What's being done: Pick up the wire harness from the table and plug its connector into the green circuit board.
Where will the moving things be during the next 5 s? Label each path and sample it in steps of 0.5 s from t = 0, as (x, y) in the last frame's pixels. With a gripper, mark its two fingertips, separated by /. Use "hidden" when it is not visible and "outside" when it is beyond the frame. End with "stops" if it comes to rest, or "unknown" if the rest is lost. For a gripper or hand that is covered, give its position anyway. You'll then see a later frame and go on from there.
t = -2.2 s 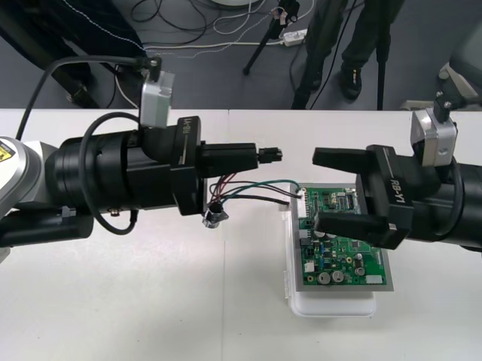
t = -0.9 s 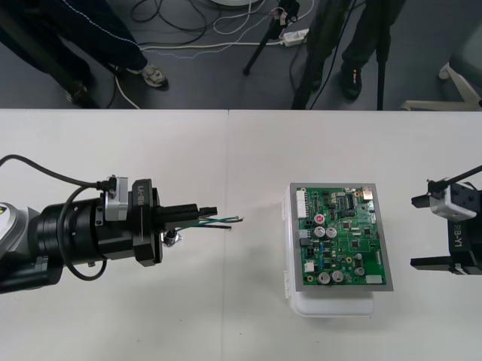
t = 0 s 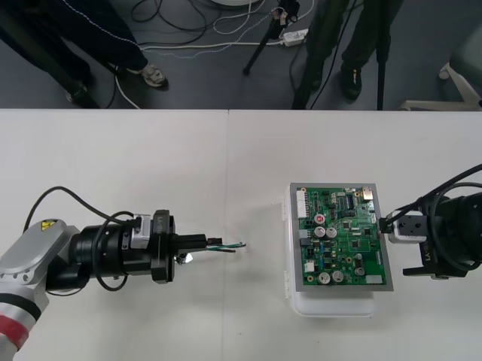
wire harness with black connector: (207, 248) (228, 247) (246, 245) (253, 245) (257, 244) (260, 241) stops
robot's left gripper: (206, 247)/(206, 245) (229, 245)/(229, 244) (250, 242)/(250, 241) (258, 244)/(258, 243) (267, 246)/(267, 244) (276, 242)/(276, 241) (281, 243)/(281, 242) (283, 246)/(283, 244) stops
robot's right gripper: (407, 267)/(399, 216) (406, 266)/(396, 215) (401, 272)/(388, 222) (403, 275)/(389, 226) (399, 275)/(385, 226) (397, 271)/(382, 223) stops

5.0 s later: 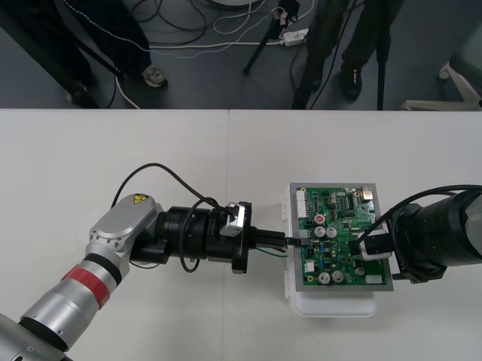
robot's left gripper: (285, 247)/(285, 246) (285, 248)/(285, 247) (288, 250)/(288, 249) (289, 250)/(289, 249) (292, 249)/(292, 247) (292, 249)/(292, 247) (294, 257)/(295, 240) (291, 268)/(292, 218) (243, 250)/(242, 203) (172, 256)/(171, 209) (108, 272)/(112, 219)
robot's right gripper: (396, 272)/(382, 223) (396, 272)/(382, 223) (396, 272)/(381, 224) (396, 272)/(381, 224) (396, 272)/(382, 224) (396, 272)/(382, 224) (396, 272)/(382, 224) (397, 272)/(382, 223) (402, 269)/(388, 221) (448, 260)/(436, 209) (452, 249)/(443, 190)

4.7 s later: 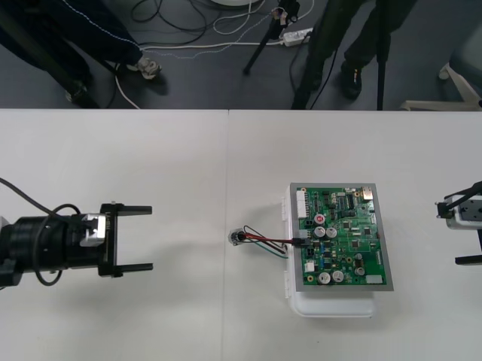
robot's left gripper: (149, 266)/(150, 216) (81, 274)/(87, 219) (34, 266)/(46, 203) (17, 259)/(36, 192) (15, 259)/(35, 192) (18, 264)/(38, 197) stops
robot's right gripper: (459, 256)/(449, 202) (453, 245)/(443, 183) (465, 240)/(453, 175) (466, 242)/(454, 174) (468, 255)/(454, 188) outside/(468, 206) outside/(471, 209) outside/(474, 213) outside stops

